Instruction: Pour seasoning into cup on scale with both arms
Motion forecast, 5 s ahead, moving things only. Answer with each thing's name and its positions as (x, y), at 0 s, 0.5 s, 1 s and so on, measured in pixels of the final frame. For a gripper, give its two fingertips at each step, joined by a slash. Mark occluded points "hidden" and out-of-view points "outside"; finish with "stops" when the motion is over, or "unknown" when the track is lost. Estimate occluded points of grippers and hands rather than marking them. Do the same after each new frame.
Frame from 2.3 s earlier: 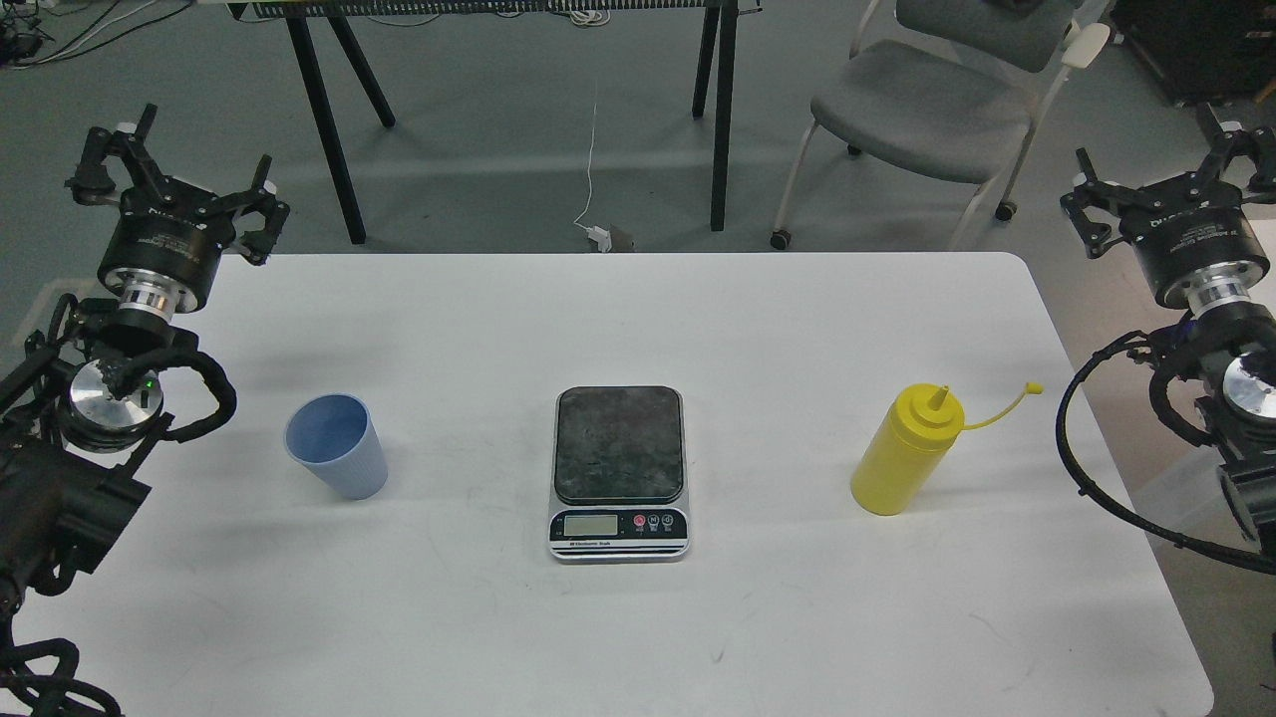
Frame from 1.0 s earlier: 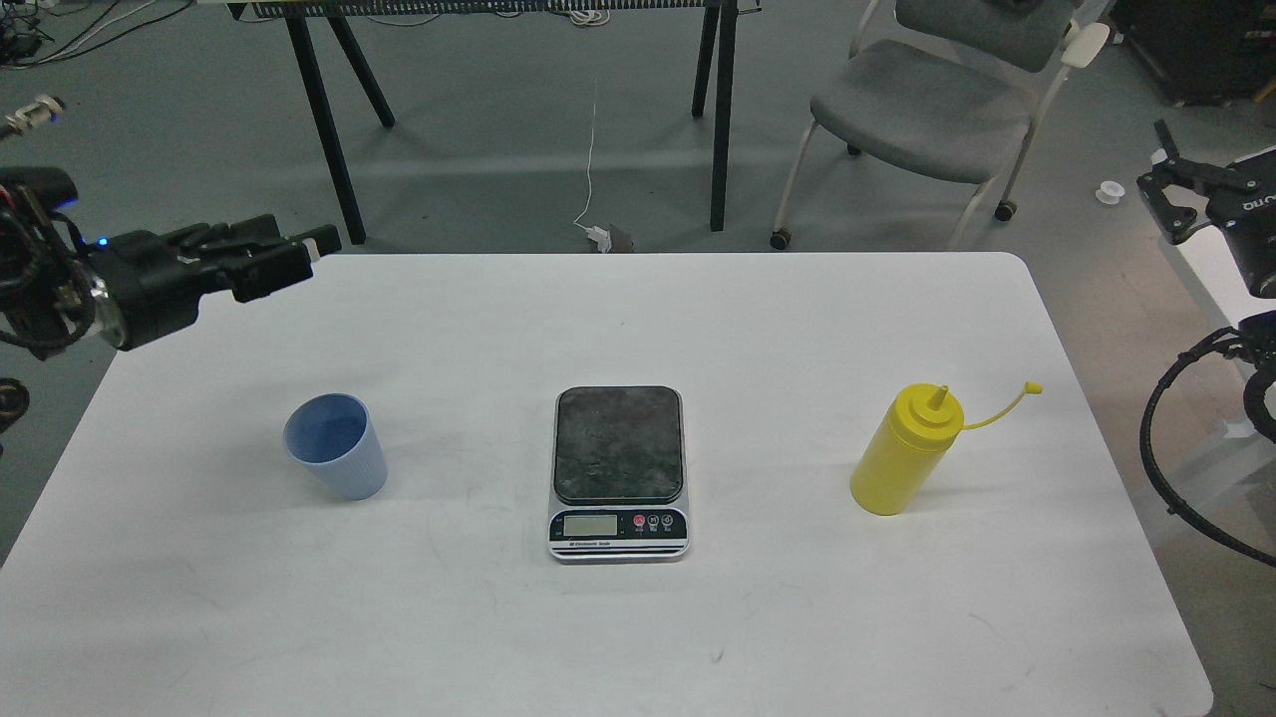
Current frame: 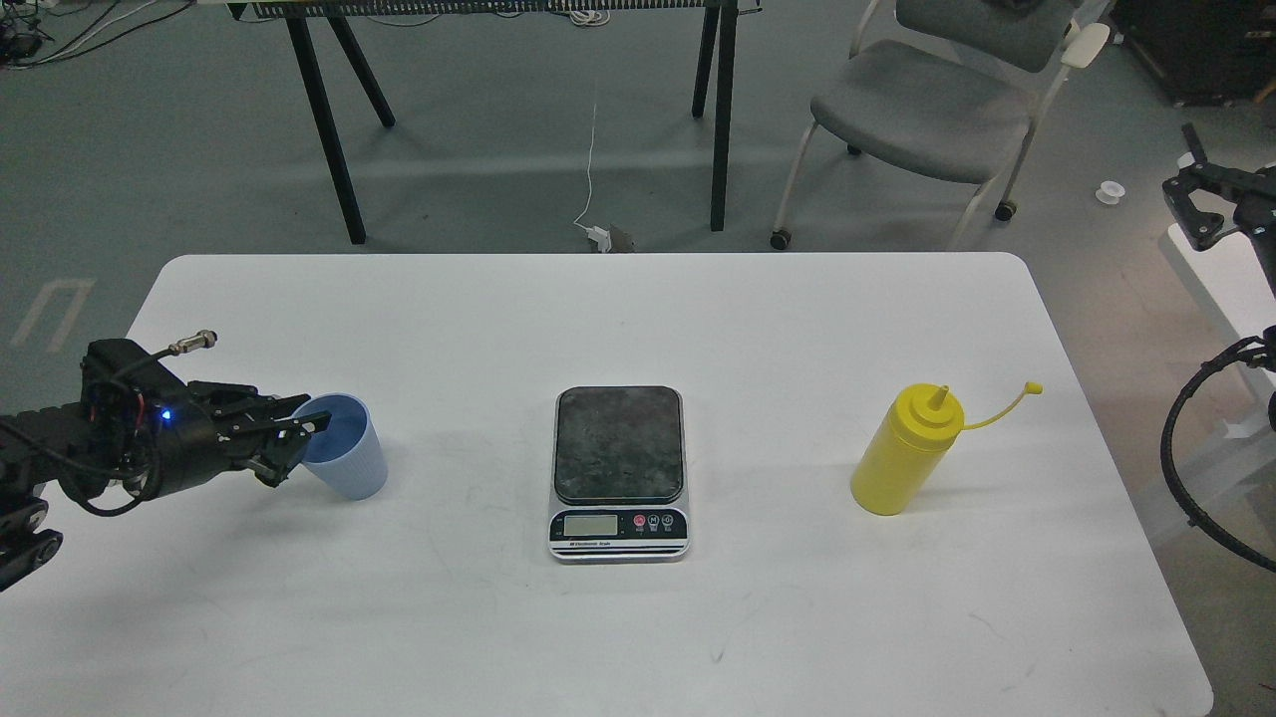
blue plastic cup: (337, 446) (382, 400) (469, 359) (626, 407) (624, 421) stops
robot's left gripper: (324, 422)/(310, 410) (324, 407)/(321, 404) (466, 315)/(463, 311) (617, 378)/(615, 374) (614, 386)/(609, 378) (621, 401)/(586, 355) (647, 122)/(605, 148) outside outside outside outside
robot's right gripper: outside/(1197, 123) outside/(1208, 142) outside/(1237, 128) outside/(1265, 124) outside/(1254, 128) outside/(1254, 131) outside outside (1234, 398)/(1127, 422) (1050, 462)/(960, 488) (980, 451)/(893, 472)

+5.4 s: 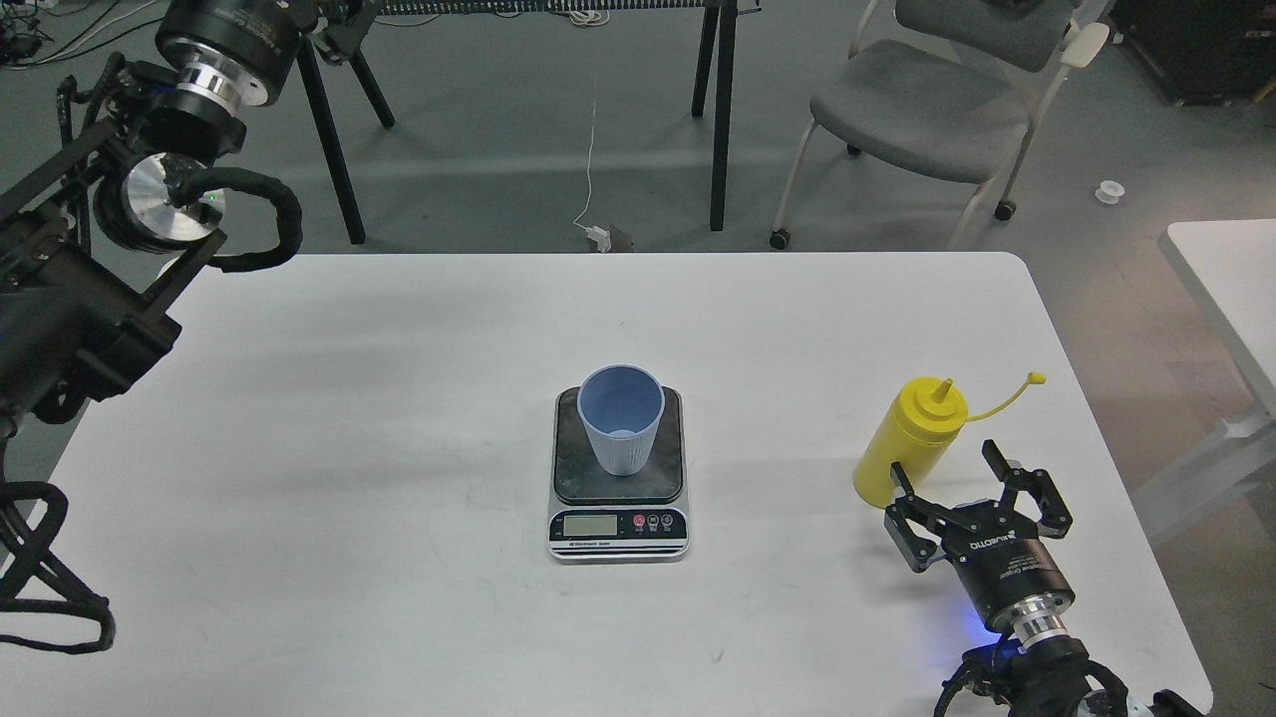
yellow squeeze bottle: (909, 442) (920, 419) (933, 397) (939, 350) (915, 202) (760, 201) (666, 234) (636, 264) (729, 190) (853, 200) (924, 266)
robot's right gripper: (988, 445)/(903, 464) (953, 427)/(872, 445) (931, 391)/(888, 401) (958, 289)/(920, 303) (888, 161)/(863, 190) (677, 194)/(681, 213) (611, 265)/(631, 260) (590, 300)/(611, 286) (660, 219)/(677, 219) (868, 136)/(855, 164) (939, 235)/(905, 251)

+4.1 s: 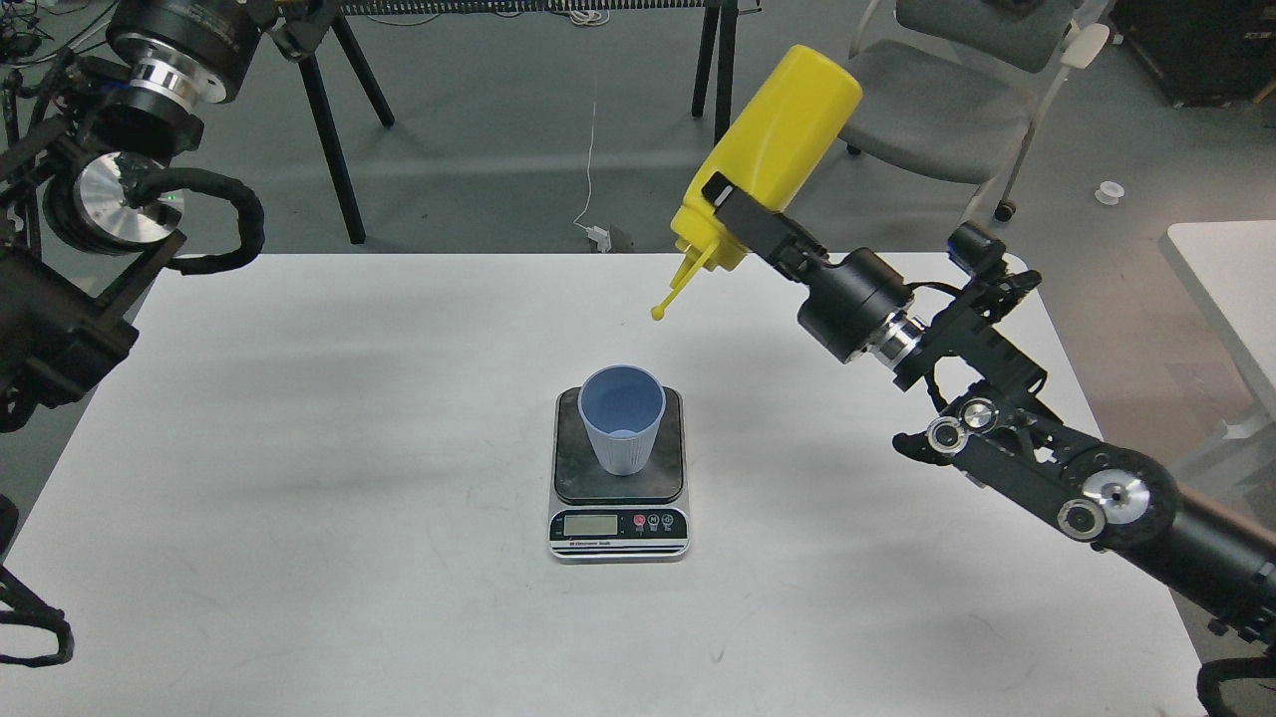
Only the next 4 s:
yellow squeeze bottle: (766, 159) (888, 216) (912, 290) (900, 367) (895, 406) (893, 422) stops
robot's right gripper: (728, 157)/(737, 170) (905, 165)/(882, 193) (915, 248)/(878, 260) (927, 333)/(891, 338) (902, 380)/(864, 384) (928, 393)/(845, 402) (947, 438)/(860, 445) (1076, 394)/(974, 429) outside/(1181, 210)

